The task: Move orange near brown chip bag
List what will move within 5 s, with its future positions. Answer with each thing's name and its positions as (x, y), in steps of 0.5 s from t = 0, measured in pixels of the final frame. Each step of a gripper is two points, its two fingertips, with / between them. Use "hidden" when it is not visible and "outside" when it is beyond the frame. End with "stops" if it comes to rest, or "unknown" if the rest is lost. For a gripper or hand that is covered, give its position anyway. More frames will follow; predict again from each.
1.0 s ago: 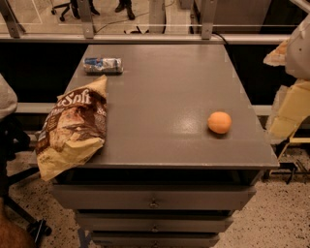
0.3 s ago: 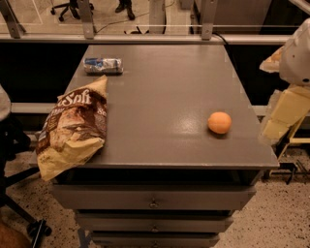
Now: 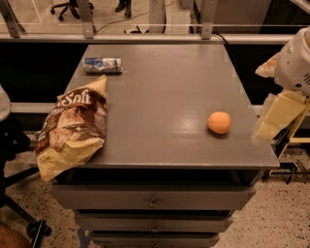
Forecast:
orange: (219, 123) (219, 123) (219, 123) (219, 123) (219, 123) (219, 124) (216, 127) (213, 124) (210, 111) (204, 106) (187, 103)
robot gripper: (256, 72)/(256, 142) (247, 80)/(245, 146) (236, 86)/(233, 149) (231, 92)/(228, 152) (226, 97)/(224, 155) (221, 104)/(218, 153) (213, 115)/(209, 143) (208, 113)/(206, 135) (205, 98)/(204, 122) (198, 93)/(198, 117) (181, 91)/(182, 114)

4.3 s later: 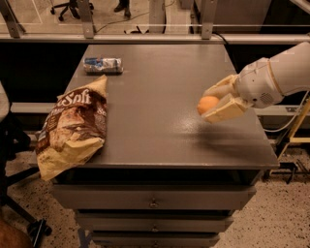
orange: (209, 107) (193, 104) (177, 101) (157, 101) (132, 110) (120, 114) (117, 120) stops
robot gripper: (204, 94)/(203, 118) (187, 92)/(187, 115) (170, 89)/(171, 112) (149, 90)/(152, 112) (124, 99)/(128, 121) (113, 102)/(117, 125) (108, 109)/(113, 131) (109, 111)/(113, 132) (109, 112)/(113, 133) (108, 111)/(115, 136) (112, 96)/(127, 147)

